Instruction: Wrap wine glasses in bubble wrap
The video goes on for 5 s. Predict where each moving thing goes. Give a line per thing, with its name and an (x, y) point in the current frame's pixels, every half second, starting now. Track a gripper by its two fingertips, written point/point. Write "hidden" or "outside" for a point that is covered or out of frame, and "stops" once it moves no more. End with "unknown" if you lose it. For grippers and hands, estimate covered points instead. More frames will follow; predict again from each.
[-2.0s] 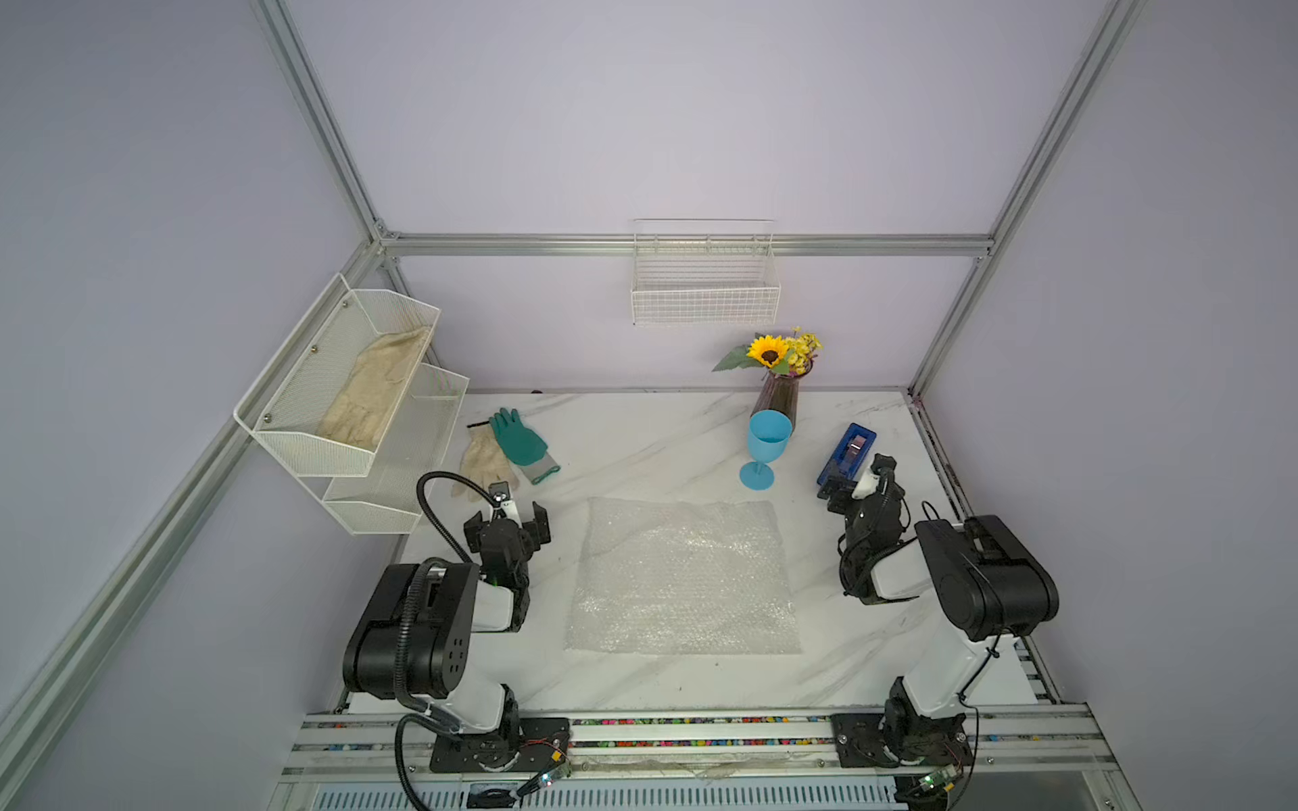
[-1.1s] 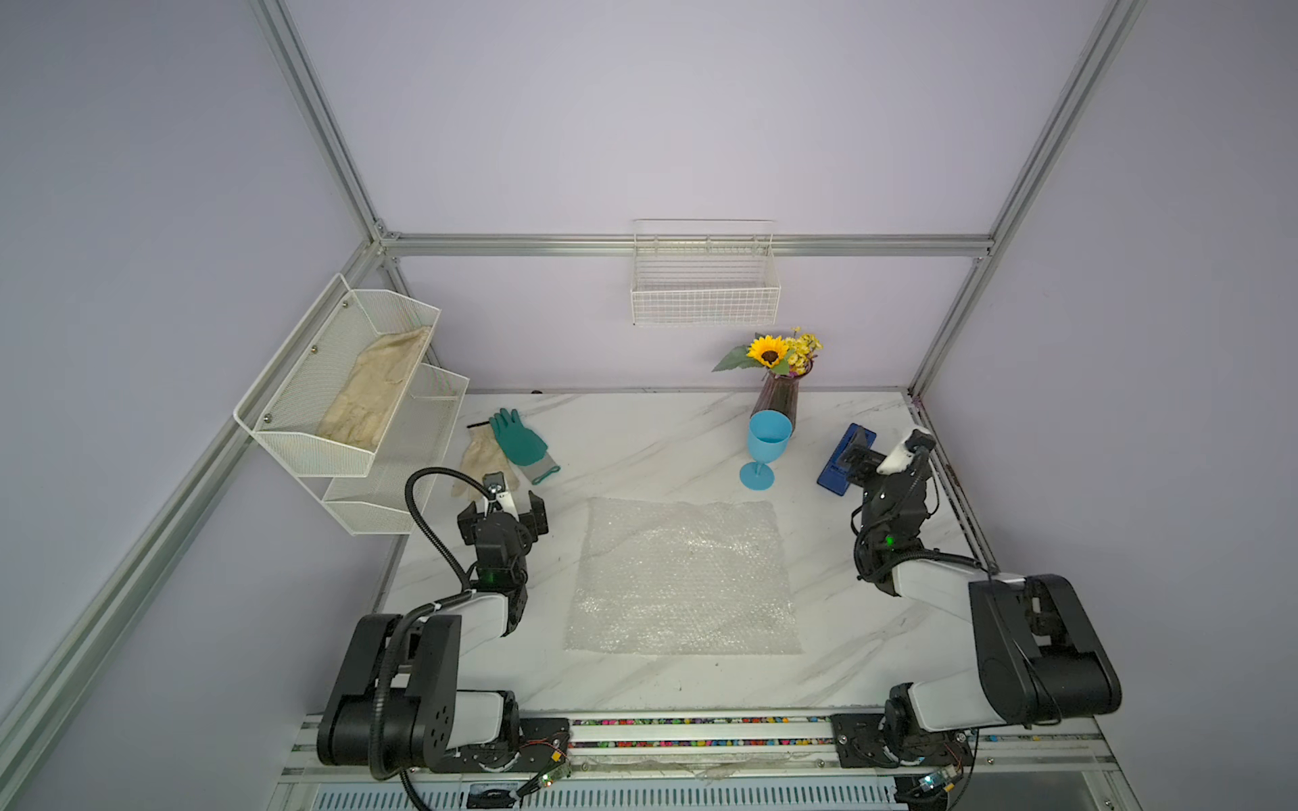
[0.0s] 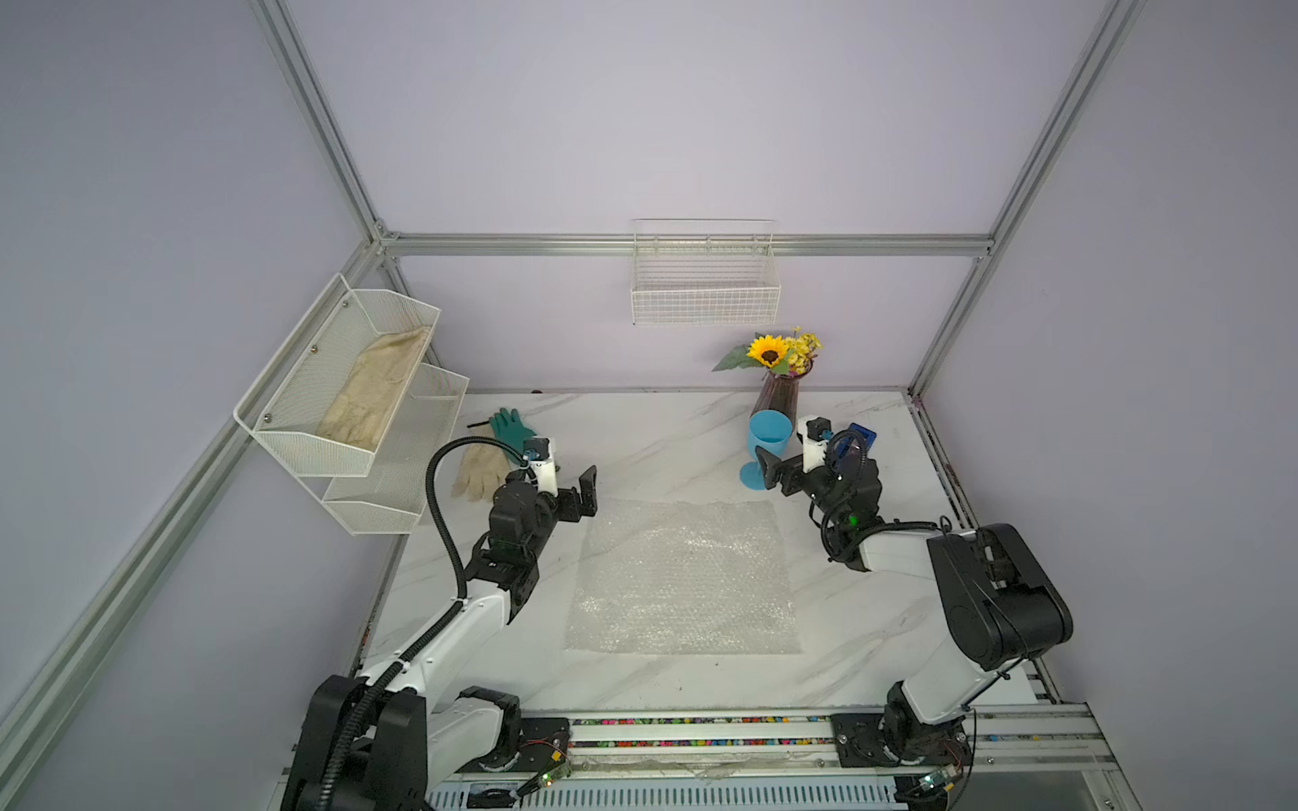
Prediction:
blue plastic wine glass: (765, 446) (765, 446) (765, 444) (720, 432) (623, 523) (610, 564) stops
robot's left gripper: (543, 464)/(594, 469) (544, 461)/(595, 467) (544, 461)/(595, 467) (527, 458)/(580, 455) (545, 499)/(595, 489) (575, 544)/(620, 539) (576, 570)/(623, 563) (581, 569)/(625, 563) (589, 574)/(632, 572) (555, 556)/(593, 548) (574, 584)/(594, 576)
robot's right gripper: (756, 449)/(796, 433) (751, 434)/(790, 420) (750, 429)/(783, 417) (718, 407)/(739, 400) (618, 484)/(631, 491) (600, 522)/(613, 535) (596, 523)/(613, 537) (596, 517)/(620, 531) (613, 472)/(641, 483) (624, 499)/(651, 506) (621, 514)/(647, 518)

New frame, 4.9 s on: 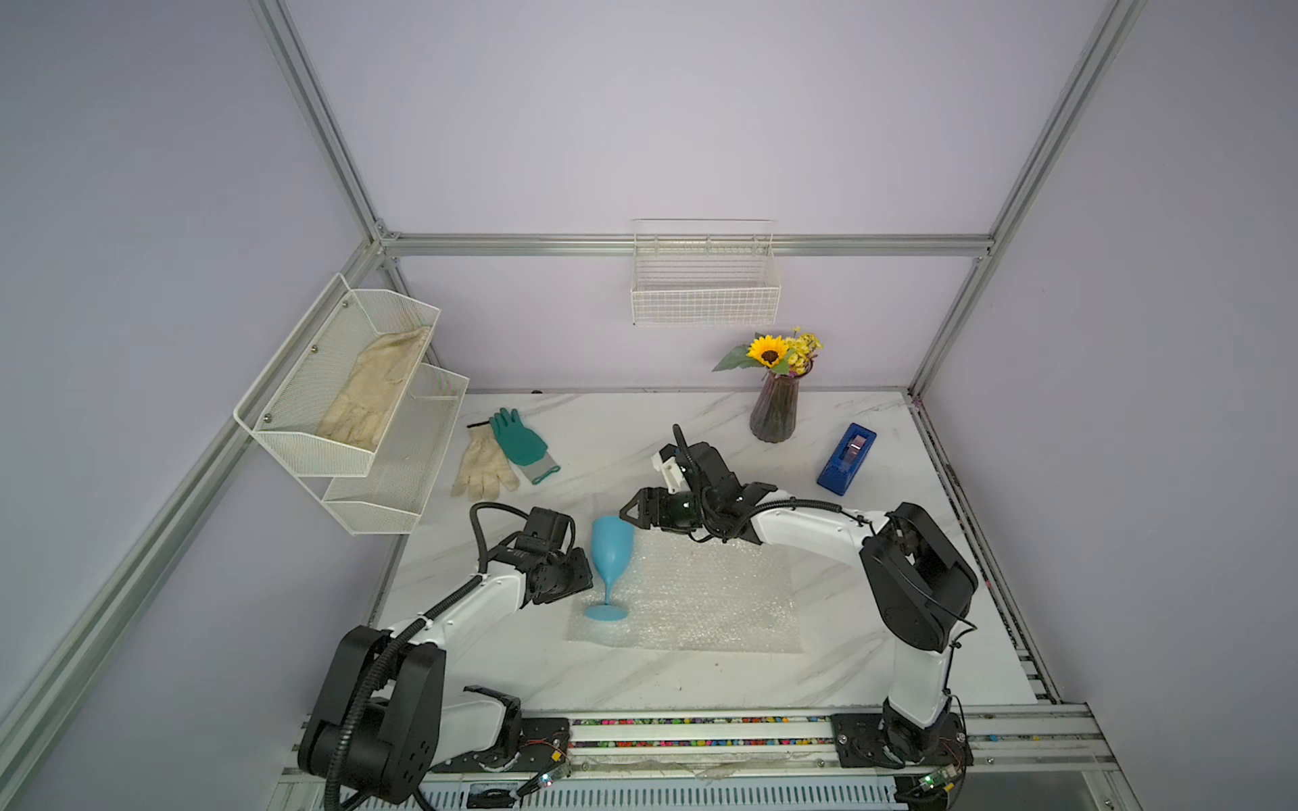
blue plastic wine glass: (610, 560) (612, 560) (634, 560) (651, 561) (672, 560) (693, 561) stops
clear bubble wrap sheet: (684, 576) (684, 576) (690, 575) (701, 573) (716, 569) (729, 568) stops
robot's left gripper: (569, 583)/(590, 575) (582, 581)/(597, 575) (600, 570)/(601, 570) (621, 573)/(622, 573) (647, 552)/(647, 552) (682, 554)/(683, 554) (699, 557)/(707, 555) (709, 555)/(722, 552) (718, 552)/(722, 552) (719, 553)/(723, 553) (707, 555)/(723, 554)
robot's right gripper: (620, 514)/(646, 519) (625, 515)/(651, 520) (635, 524)/(659, 530) (662, 526)/(685, 535) (673, 521)/(694, 531) (697, 523)/(716, 535) (705, 517)/(723, 528) (708, 522)/(727, 533) (710, 529)/(725, 538) (710, 533)/(717, 537) (716, 539)/(717, 539)

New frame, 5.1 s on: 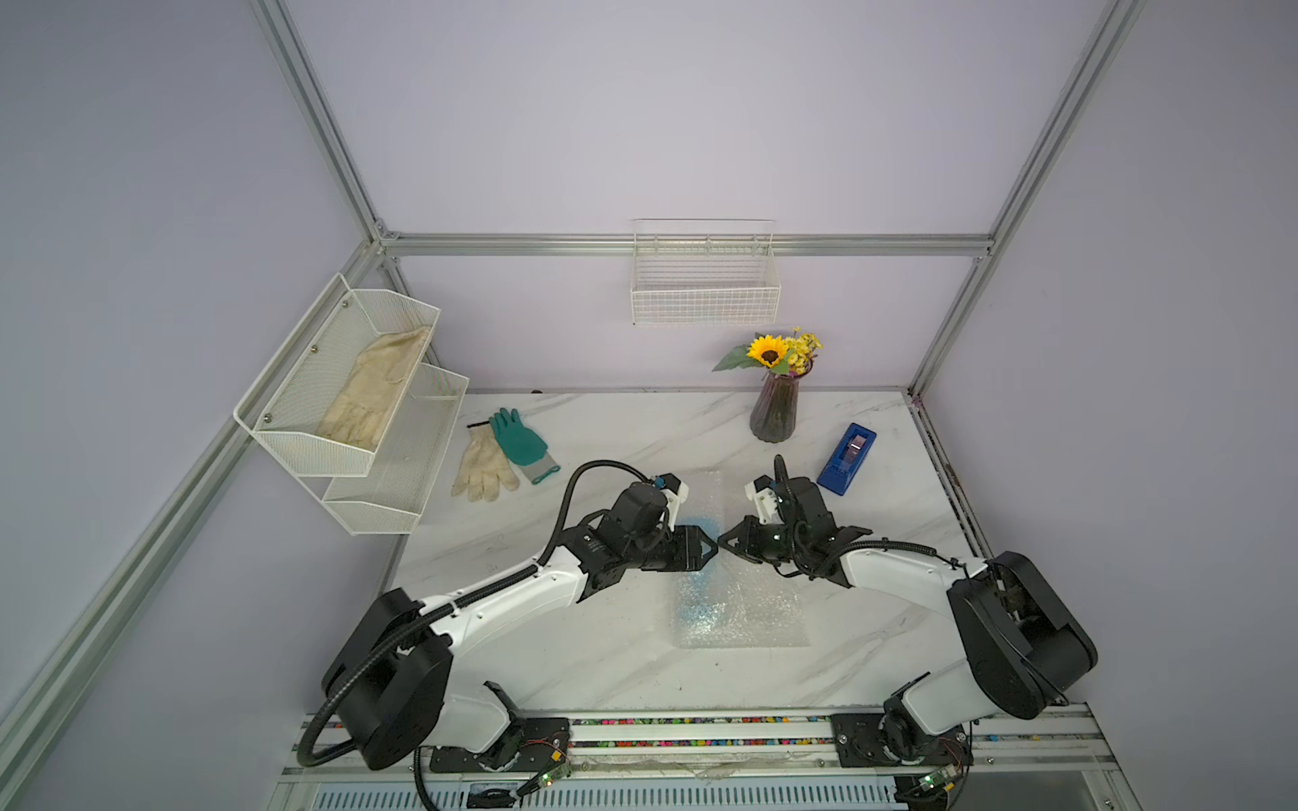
blue plastic wine glass: (700, 564) (704, 564) (704, 568) (702, 570) (700, 574) (692, 576) (679, 578) (639, 572) (637, 572) (643, 578) (649, 584)
clear bubble wrap sheet: (734, 568) (734, 568) (730, 570) (728, 570) (722, 572) (714, 574) (698, 576) (655, 574) (649, 576) (657, 580) (665, 584)
robot's left gripper: (695, 549)/(717, 548) (658, 550)/(705, 548) (669, 564)/(713, 560) (677, 556)/(721, 551) (670, 556)/(715, 550) (675, 559)/(714, 554) (658, 551)/(695, 552) (623, 542)/(658, 552) (618, 543)/(651, 559) (627, 543)/(672, 558) (642, 551)/(693, 559)

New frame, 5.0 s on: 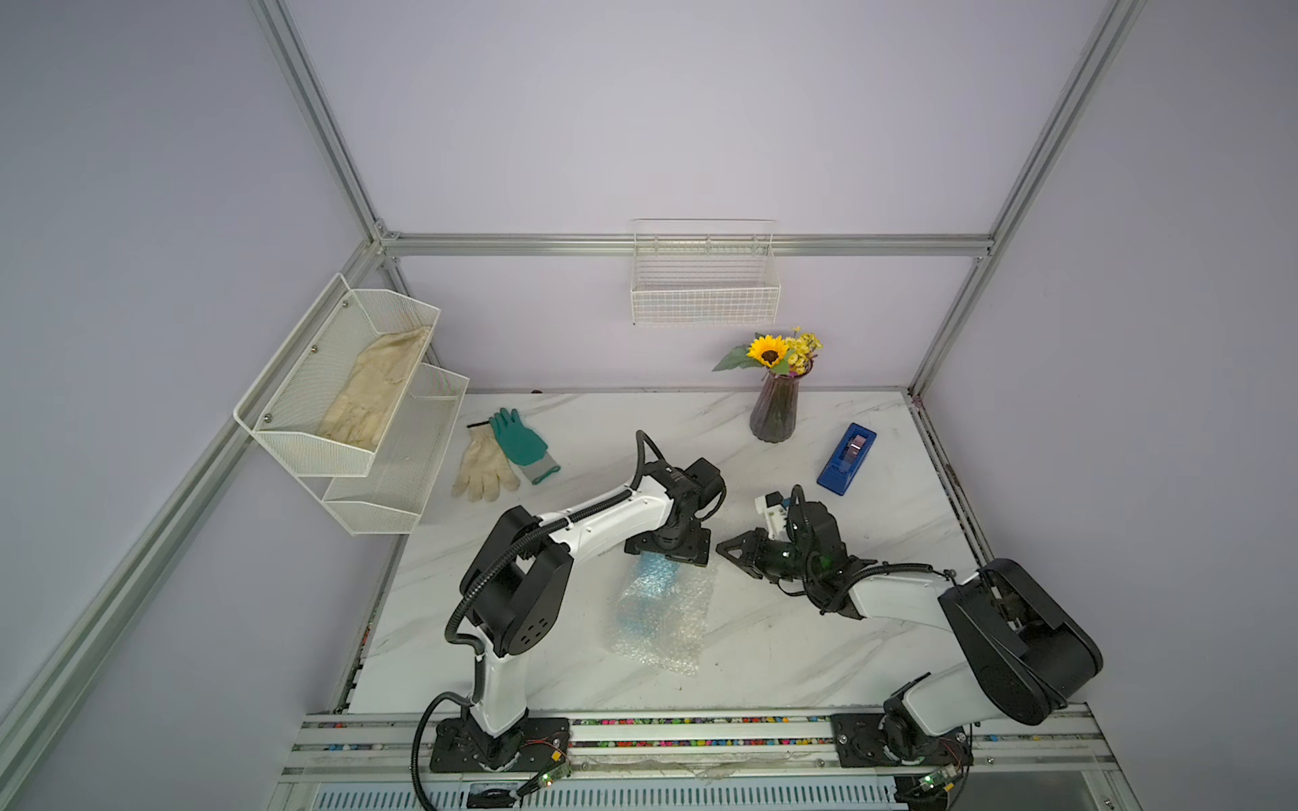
robot's left gripper: (642, 551)/(693, 559) (648, 551)/(699, 551) (649, 557)/(698, 549) (652, 561)/(697, 548) (644, 550)/(689, 537) (624, 570)/(666, 558) (642, 568)/(679, 558) stops
robot's right gripper: (718, 548)/(721, 551) (708, 549)/(712, 552) (694, 559)/(701, 568) (688, 561)/(700, 574) (686, 558)/(701, 569) (688, 558)/(703, 567) (693, 561)/(710, 570) (695, 563)/(712, 572) (708, 557)/(724, 565) (705, 569)/(718, 575) (687, 569)/(697, 576)

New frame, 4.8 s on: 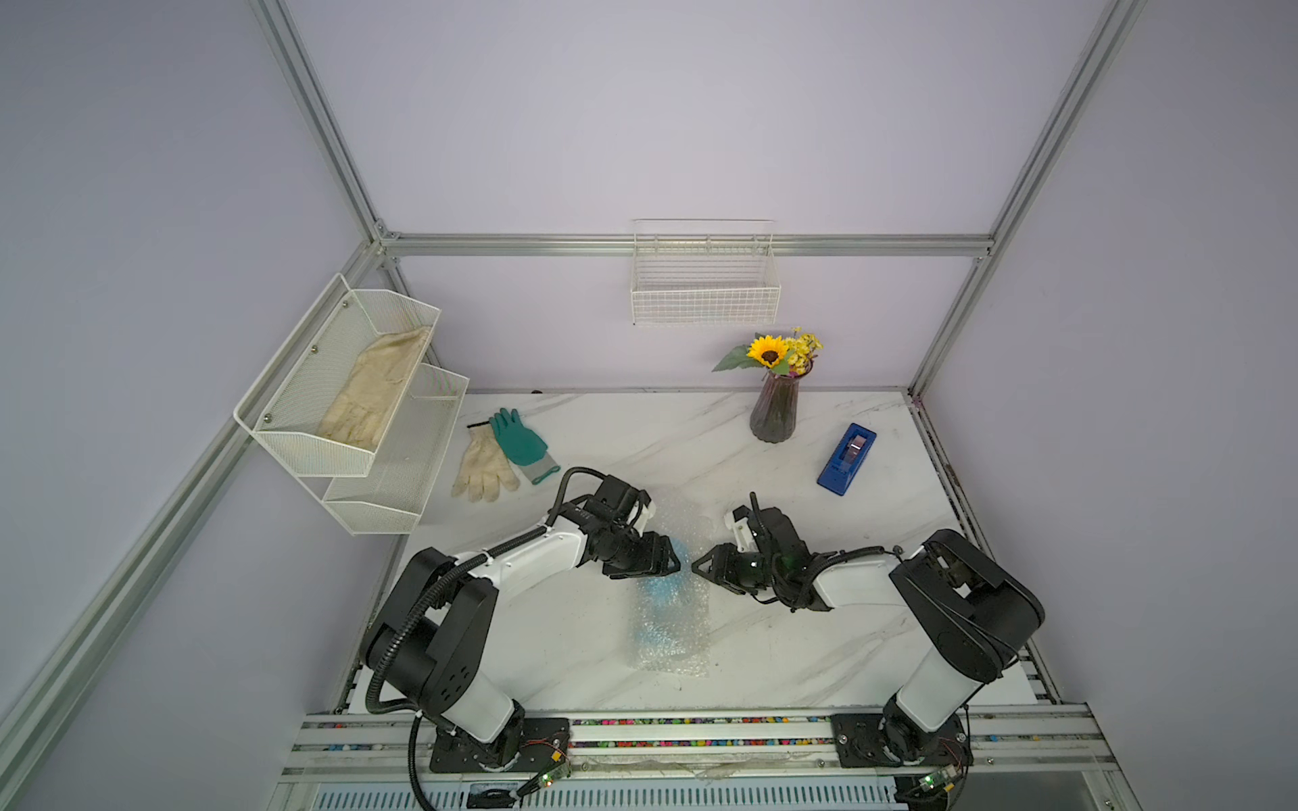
robot's left gripper: (645, 571)/(676, 568) (646, 570)/(676, 566) (651, 571)/(681, 565) (651, 572)/(688, 563) (644, 577)/(685, 568) (643, 587)/(684, 579) (644, 589)/(685, 582) (641, 593)/(682, 584) (609, 587)/(651, 571) (619, 566)/(654, 542) (625, 567)/(659, 544)
robot's right gripper: (692, 568)/(704, 575) (689, 577)/(694, 581) (696, 575)/(696, 576) (706, 570)/(707, 571) (706, 561)/(707, 562) (699, 553)/(700, 553) (684, 554)/(685, 555) (674, 556)/(680, 559) (671, 558)/(677, 561) stops

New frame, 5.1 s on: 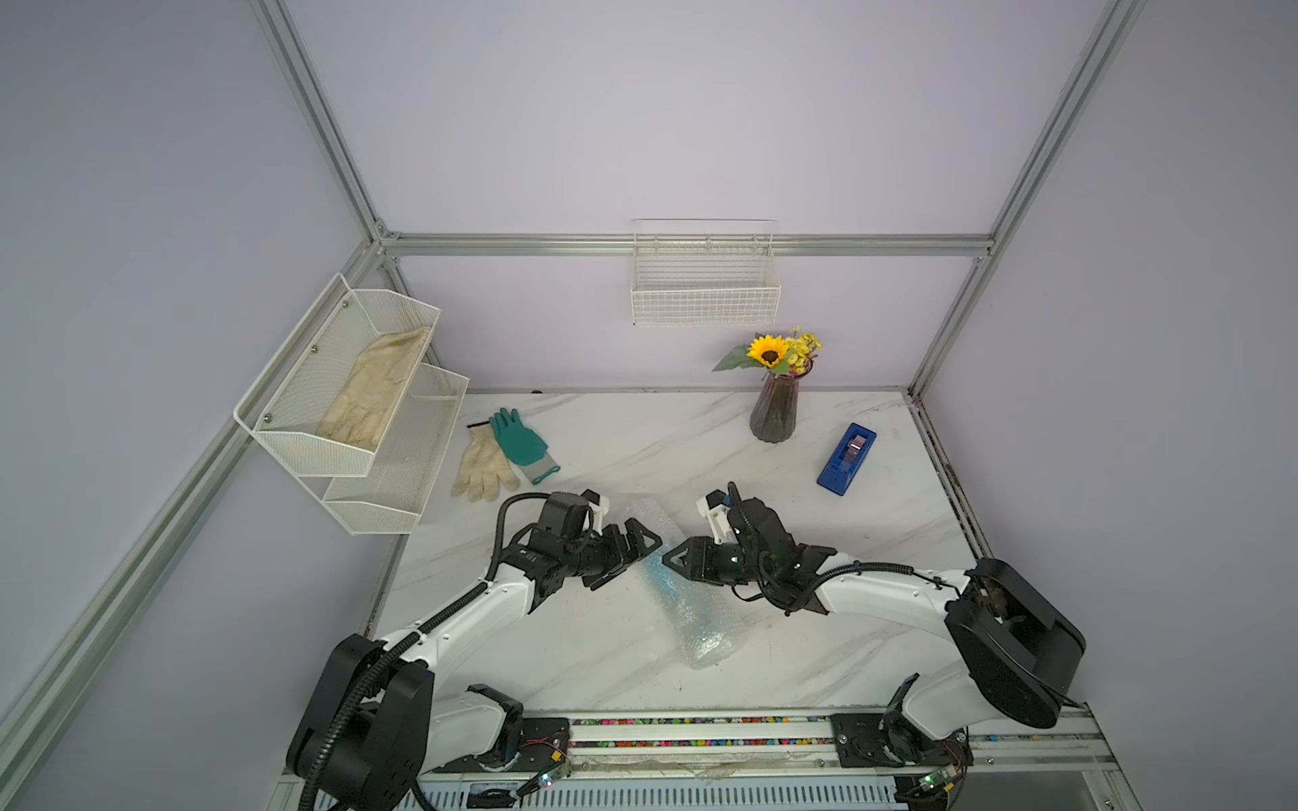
blue plastic wine glass: (679, 592) (679, 592) (679, 592) (679, 592) (679, 589) (691, 590) (715, 587) (725, 588) stops
clear bubble wrap sheet: (675, 582) (675, 582) (675, 582) (675, 582) (674, 580) (686, 580) (711, 575) (722, 577) stops
robot's left gripper: (627, 565)/(660, 542) (640, 610)/(675, 592) (661, 609)/(695, 589) (667, 613)/(691, 600) (660, 615)/(682, 610) (669, 608)/(689, 612) (692, 593)/(711, 602) (699, 588)/(724, 608) (696, 555)/(735, 573) (703, 588)/(744, 594) (713, 599)/(745, 602)
robot's right gripper: (663, 561)/(678, 565) (663, 560)/(677, 565) (663, 559)/(678, 565) (664, 558)/(679, 564) (680, 548)/(694, 556) (691, 536)/(707, 543) (711, 525)/(735, 533) (727, 542)/(754, 552) (730, 542)/(758, 550) (741, 546)/(770, 556) (743, 545)/(772, 556)

